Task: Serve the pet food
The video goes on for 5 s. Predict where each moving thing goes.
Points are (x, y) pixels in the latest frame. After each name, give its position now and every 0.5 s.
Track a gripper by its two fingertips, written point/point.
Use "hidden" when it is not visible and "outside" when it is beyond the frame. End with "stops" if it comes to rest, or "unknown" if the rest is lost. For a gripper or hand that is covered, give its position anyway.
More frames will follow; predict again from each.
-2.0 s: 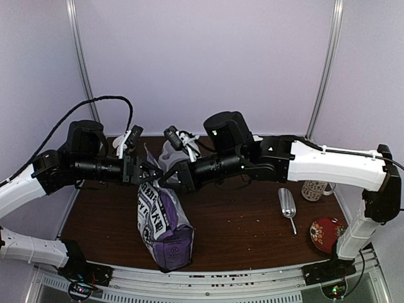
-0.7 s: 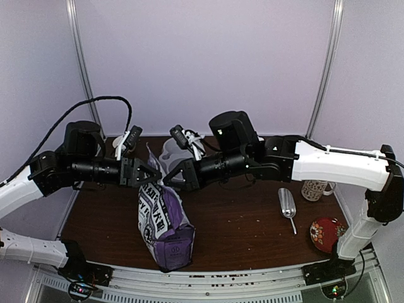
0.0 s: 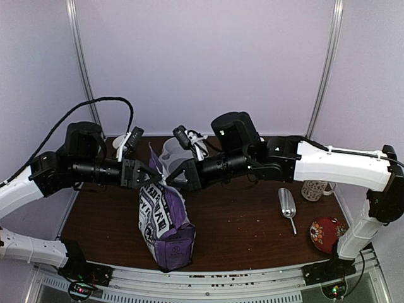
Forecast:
robot's right gripper: (168, 181)/(168, 181) (171, 181)/(171, 181) (174, 180)/(174, 180) (176, 179)/(176, 179) (178, 175)/(184, 173) (164, 173)/(177, 168) (162, 182)/(172, 178) (160, 183)/(160, 183) (176, 173)/(176, 173) (169, 176)/(178, 170) (164, 180)/(176, 173)

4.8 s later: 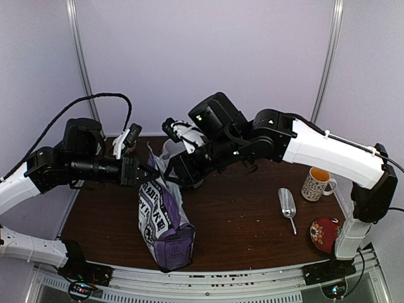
purple and white pet food bag: (165, 217) (165, 217) (165, 217) (169, 218) (172, 219) stops
robot's left gripper: (154, 175)/(159, 175) (152, 173)/(160, 173) (159, 174)/(161, 174) (166, 177)/(166, 177) (169, 183)/(170, 183) (162, 176)/(168, 178) (163, 175)/(166, 176) (165, 176)/(166, 176) (159, 172)/(159, 172) (151, 157)/(160, 160) (154, 163)/(162, 166)
robot's right gripper: (165, 177)/(178, 170) (162, 186)/(170, 180) (164, 184)/(166, 183) (169, 185)/(169, 185) (173, 193)/(174, 193) (167, 183)/(181, 177) (165, 174)/(177, 168) (169, 180)/(173, 177) (184, 173)/(184, 173) (172, 161)/(186, 154) (169, 168)/(177, 163)

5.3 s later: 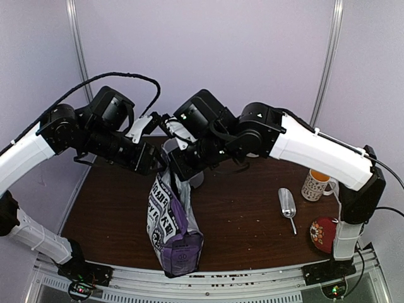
purple and white pet food bag: (174, 220) (174, 220) (174, 217) (174, 215) (175, 207) (181, 202) (181, 202) (183, 202) (182, 201) (179, 199) (179, 199)
robot's left gripper: (155, 166)/(166, 169) (153, 164)/(166, 167) (165, 165)/(171, 167) (158, 164)/(158, 164) (148, 157)/(148, 157) (135, 148)/(150, 155) (149, 164)/(167, 167) (168, 166)/(174, 166) (160, 162)/(160, 162) (138, 167)/(138, 167) (126, 156)/(143, 160)
robot's right gripper: (173, 166)/(174, 166) (176, 166)/(177, 165) (178, 165)/(178, 165) (189, 163)/(189, 163) (195, 160)/(195, 160) (189, 151)/(209, 145) (193, 162)/(211, 158) (196, 162)/(201, 160) (201, 156)/(202, 156) (198, 158)/(198, 157) (183, 151)/(200, 145)

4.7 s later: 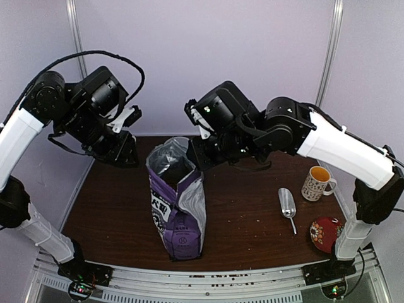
purple and white pet food bag: (178, 198) (179, 199) (175, 199) (162, 200) (155, 201) (155, 201) (156, 201) (156, 201) (156, 201) (147, 199) (128, 197)
robot's left gripper: (127, 163)/(138, 165) (133, 152)/(152, 155) (150, 159)/(150, 160) (127, 157)/(128, 157) (117, 157)/(121, 160) (103, 149)/(127, 158) (100, 151)/(125, 158) (106, 152)/(131, 157) (125, 166)/(137, 169) (123, 164)/(123, 164) (98, 161)/(99, 161)
robot's right gripper: (188, 155)/(198, 152) (189, 145)/(209, 138) (226, 135)/(246, 131) (237, 135)/(256, 132) (236, 138)/(256, 134) (236, 141)/(257, 138) (241, 147)/(270, 143) (243, 148)/(272, 145) (245, 154)/(273, 150) stops

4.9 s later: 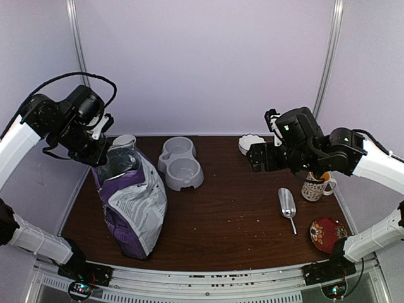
purple and white pet food bag: (131, 198) (120, 195) (109, 191) (104, 190) stops
grey double pet bowl: (181, 164) (181, 164) (181, 164) (181, 164) (181, 164) (181, 164) (181, 164) (181, 164) (181, 164) (178, 173) (180, 199)
robot's left gripper: (105, 161)/(105, 161) (90, 158)/(90, 158) (84, 150)/(85, 150) (78, 150)/(78, 150) (71, 153)/(72, 153) (56, 154)/(80, 154) (60, 167)/(85, 165) (59, 167)/(83, 163) stops
robot's right gripper: (248, 155)/(276, 151) (245, 155)/(274, 151) (246, 155)/(275, 151) (252, 165)/(280, 161) (256, 175)/(283, 171) (219, 167)/(245, 165) (185, 163)/(210, 159) (179, 167)/(201, 164) (189, 172)/(204, 173) (197, 180)/(205, 180) (211, 201)/(216, 200)

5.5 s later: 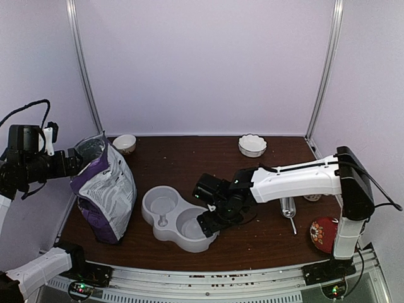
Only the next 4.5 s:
grey double pet bowl: (179, 219) (179, 219) (179, 219) (180, 214) (187, 213) (187, 216) (186, 219) stops
robot's left gripper: (59, 163)/(83, 159) (60, 163)/(84, 160) (61, 163)/(85, 160) (60, 161)/(84, 158) (58, 156)/(82, 153) (56, 153)/(80, 151) (55, 152)/(79, 150) (52, 146)/(76, 143) (60, 139)/(82, 138) (72, 140)/(91, 139)
robot's right gripper: (204, 231)/(225, 222) (197, 225)/(210, 209) (197, 215)/(204, 205) (201, 213)/(205, 210) (205, 221)/(209, 220) (204, 226)/(209, 225) (203, 231)/(211, 229) (210, 216)/(227, 212) (267, 223)/(285, 218) (281, 226)/(296, 225)

